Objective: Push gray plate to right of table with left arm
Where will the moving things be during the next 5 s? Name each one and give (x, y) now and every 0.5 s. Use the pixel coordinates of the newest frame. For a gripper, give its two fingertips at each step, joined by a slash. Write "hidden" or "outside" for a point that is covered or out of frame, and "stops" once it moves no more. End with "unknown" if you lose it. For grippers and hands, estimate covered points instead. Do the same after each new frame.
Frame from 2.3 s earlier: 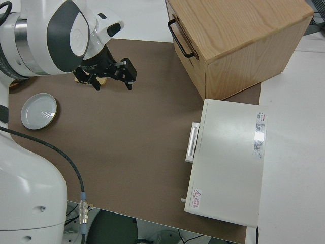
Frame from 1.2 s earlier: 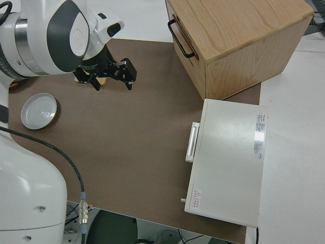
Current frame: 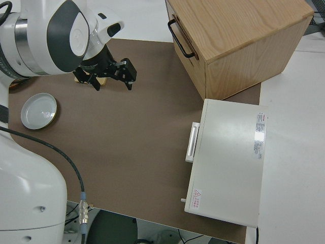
gray plate: (39, 111) (39, 111) (39, 111) (39, 111) (39, 111) (39, 112) (40, 114) (41, 115) (45, 118) (54, 121) (63, 125)
left gripper: outside outside (13, 106)/(14, 104) (17, 110)/(18, 108) (24, 117)/(25, 114) (27, 119)/(28, 117) (27, 119)/(28, 117) (27, 120)/(29, 117) (30, 120)/(32, 118) (39, 125)/(40, 123) (48, 131)/(49, 129)

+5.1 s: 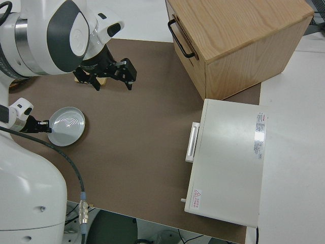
gray plate: (66, 127) (84, 130) (102, 134) (114, 137) (118, 137) stops
left gripper: (50, 133)/(52, 130) (68, 138)/(70, 136) (86, 144)/(87, 142) (97, 147)/(98, 145) (102, 144)/(104, 142) (100, 135)/(102, 133) (72, 115)/(73, 113) (43, 94)/(45, 93) outside outside outside

